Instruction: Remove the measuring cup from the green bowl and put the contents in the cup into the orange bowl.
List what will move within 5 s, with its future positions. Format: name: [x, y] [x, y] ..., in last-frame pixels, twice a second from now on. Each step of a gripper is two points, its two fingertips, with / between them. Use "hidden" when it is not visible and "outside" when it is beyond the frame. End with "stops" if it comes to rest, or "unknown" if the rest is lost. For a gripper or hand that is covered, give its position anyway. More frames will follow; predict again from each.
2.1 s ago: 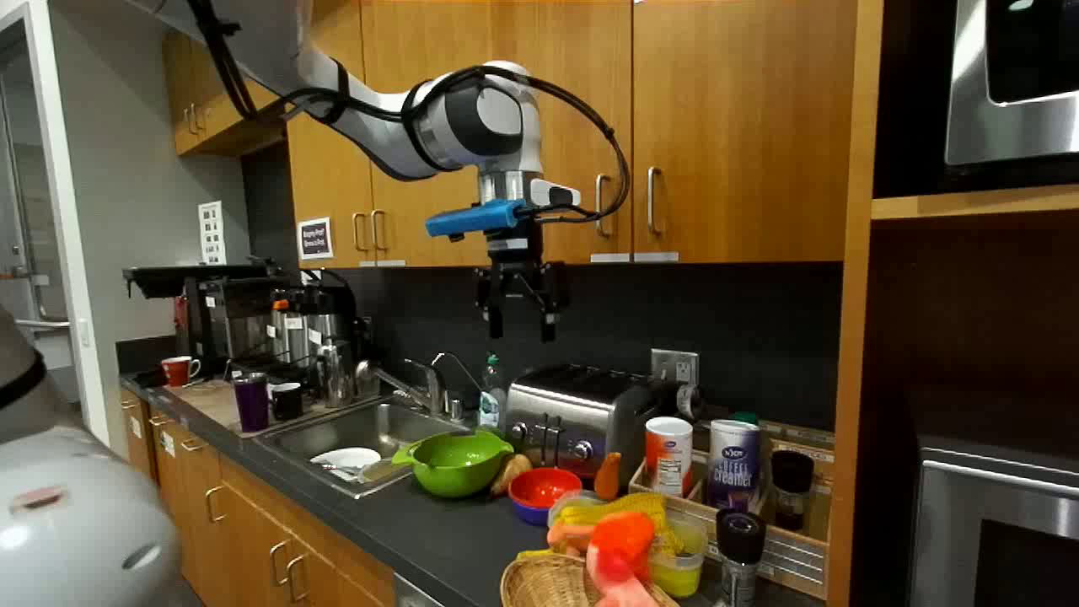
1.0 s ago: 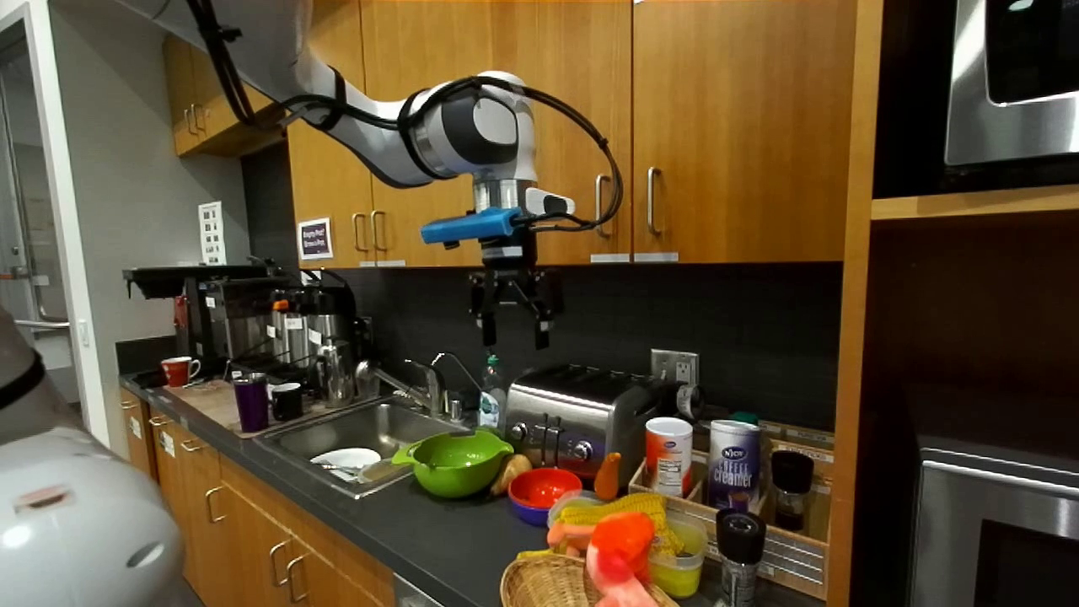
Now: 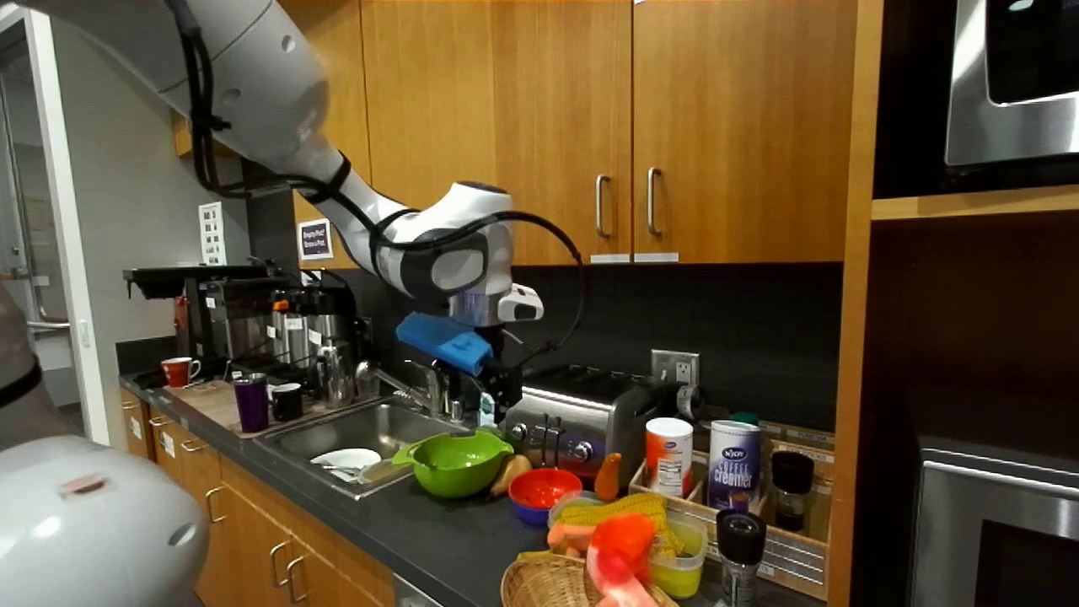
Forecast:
gripper: [498, 420]/[457, 399] [464, 438]/[430, 404] [436, 455]/[410, 414] [437, 462]/[413, 420] [438, 463]/[414, 421] [454, 466]/[430, 425] [464, 464]/[441, 426] [461, 458]/[438, 420] [444, 464]/[424, 422] stops

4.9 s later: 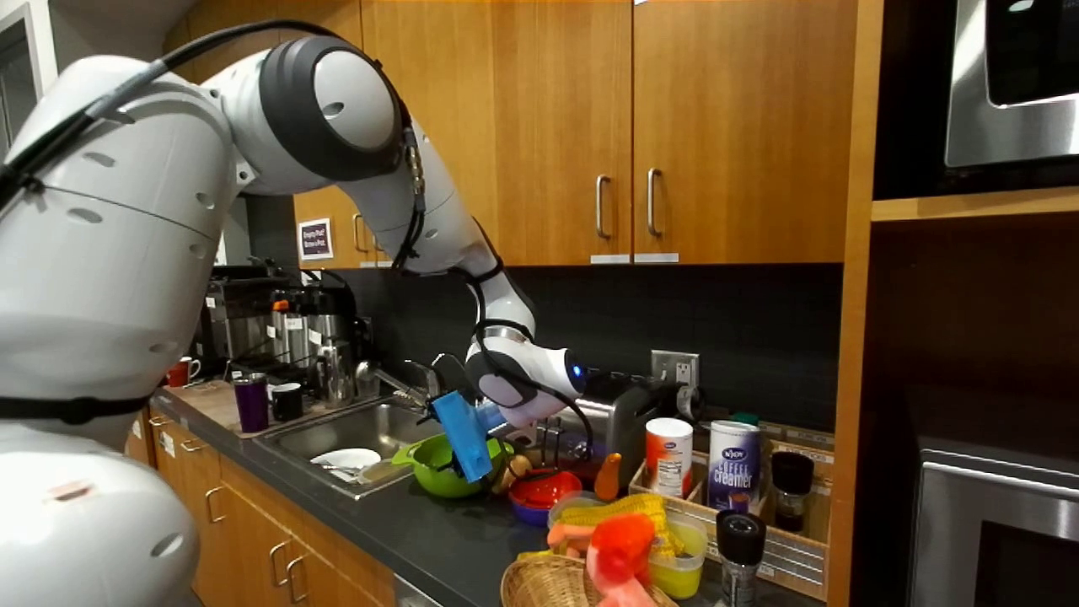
gripper: [440, 466]/[421, 424] [435, 478]/[416, 435] [434, 480]/[414, 437] [437, 482]/[417, 440] [436, 487]/[417, 445] [436, 483]/[417, 444] [424, 473]/[416, 455] [416, 465]/[415, 463] [415, 460]/[414, 458] [422, 442]/[421, 440] [424, 431]/[423, 429]

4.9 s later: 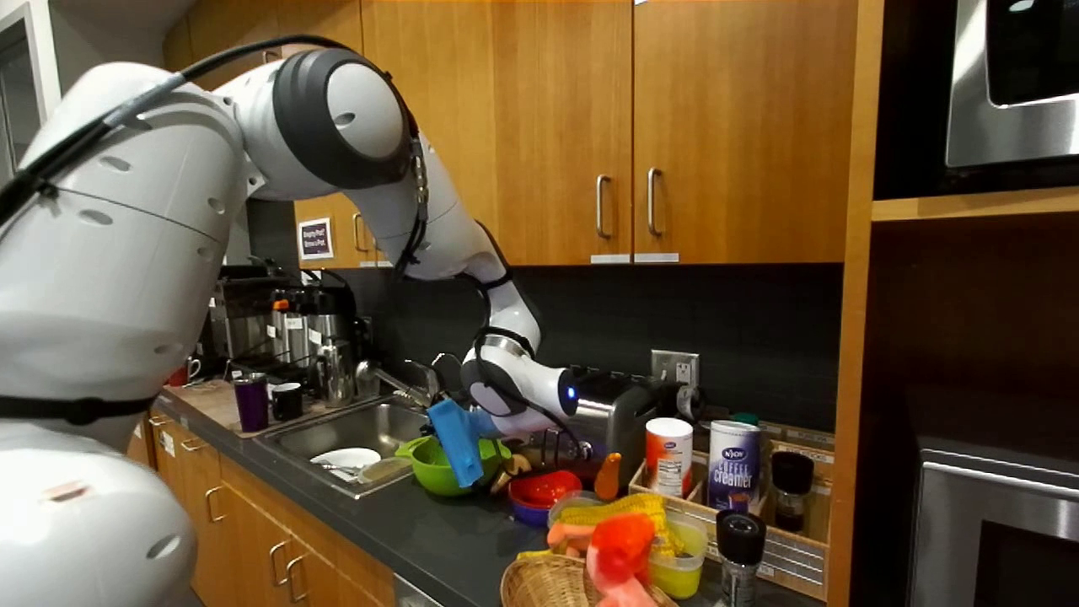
gripper: [424, 432]/[424, 430] [415, 435]/[415, 433] [427, 440]/[426, 438] [451, 452]/[450, 450] [465, 466]/[464, 464] [477, 476]/[476, 474] [493, 470]/[492, 468] [511, 480]/[509, 477] [501, 491]/[499, 489] [501, 492]/[499, 491] [507, 497]/[505, 496]

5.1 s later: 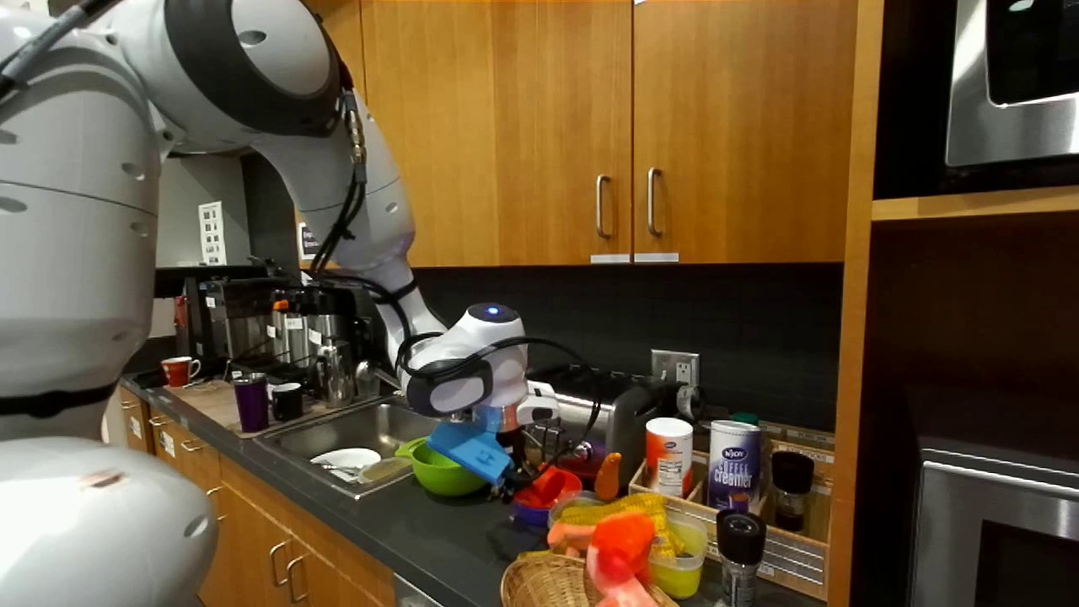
red measuring cup: [550, 484] [551, 480] [550, 465] [545, 465] [541, 464] [538, 464] [542, 464] [546, 464] [551, 463] [558, 459] [560, 457]
gripper: [508, 498]/[506, 497] [518, 500]/[516, 499] [520, 488]/[517, 487] [520, 484]/[518, 483] [512, 481]/[510, 481] [505, 484]/[503, 484] [506, 485]/[504, 485] [512, 481]/[510, 482] [524, 482]/[522, 483] [533, 481]/[531, 482] [533, 479]/[531, 480]

